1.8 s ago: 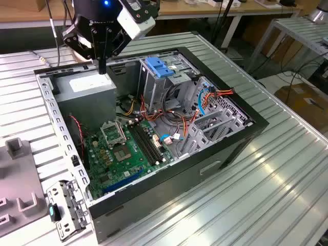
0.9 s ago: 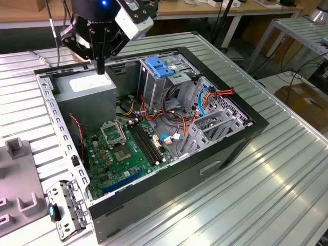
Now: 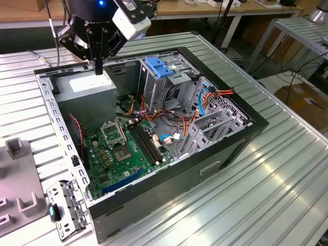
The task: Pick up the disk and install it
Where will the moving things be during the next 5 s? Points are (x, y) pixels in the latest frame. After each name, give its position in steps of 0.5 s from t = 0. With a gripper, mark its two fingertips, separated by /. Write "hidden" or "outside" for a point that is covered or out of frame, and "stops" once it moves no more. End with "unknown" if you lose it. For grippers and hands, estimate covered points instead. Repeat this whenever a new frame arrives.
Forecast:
gripper: (100, 74)/(100, 74) (100, 74)/(99, 75) (99, 75)/(99, 75) (98, 75)/(98, 75) (98, 75)/(97, 75) (97, 75)/(97, 75) (96, 75)/(96, 75) (95, 75)/(95, 75) stops

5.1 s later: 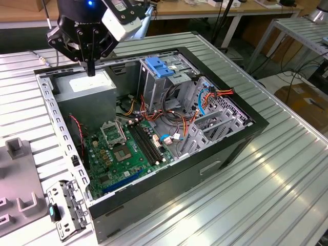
gripper: (93, 76)/(93, 76) (92, 76)/(92, 76) (91, 76)/(91, 76) (91, 76)/(90, 77) (89, 77)/(89, 77) (88, 77)/(88, 77) (88, 77)/(87, 77) (87, 77)/(86, 77) (86, 78)/(85, 78) stops

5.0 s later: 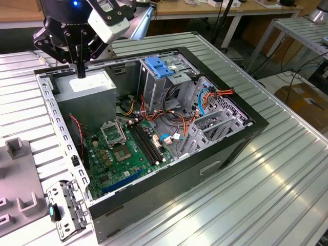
gripper: (84, 78)/(83, 78) (82, 78)/(82, 78) (81, 79)/(81, 79) (80, 79)/(80, 79) (78, 79)/(78, 79) (77, 80)/(76, 80) (75, 80)/(75, 80) (74, 80)/(74, 80) (73, 81)/(72, 81) (71, 81)/(70, 81) (69, 81)/(68, 81)

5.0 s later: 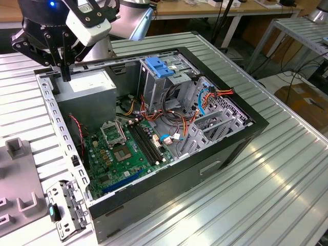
gripper: (69, 81)/(68, 81) (67, 82)/(66, 82) (64, 82)/(64, 82) (62, 83)/(62, 83) (60, 83)/(60, 83) (58, 84)/(58, 84) (56, 84)/(56, 84) (54, 85)/(54, 85) (52, 85)/(52, 85) (51, 85)/(50, 86) (48, 86)/(48, 86)

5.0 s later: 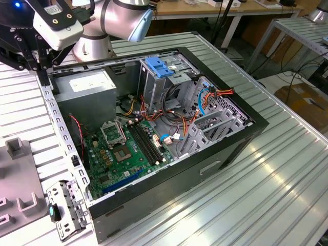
gripper: (48, 86)/(48, 86) (46, 87)/(45, 87) (43, 87)/(43, 87) (42, 88)/(41, 88) (40, 88)/(40, 88) (39, 88)/(38, 88) (37, 89)/(37, 89) (35, 89)/(35, 89) (33, 89)/(33, 90) (31, 90)/(31, 90) (29, 90)/(29, 90)

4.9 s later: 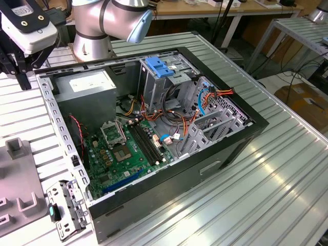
gripper: (30, 90)/(30, 90) (28, 91)/(27, 91) (25, 91)/(24, 91) (23, 92)/(23, 92) (21, 92)/(21, 92) (20, 93)/(19, 93) (18, 93)/(18, 93) (16, 93)/(16, 93) (15, 94)/(14, 94) stops

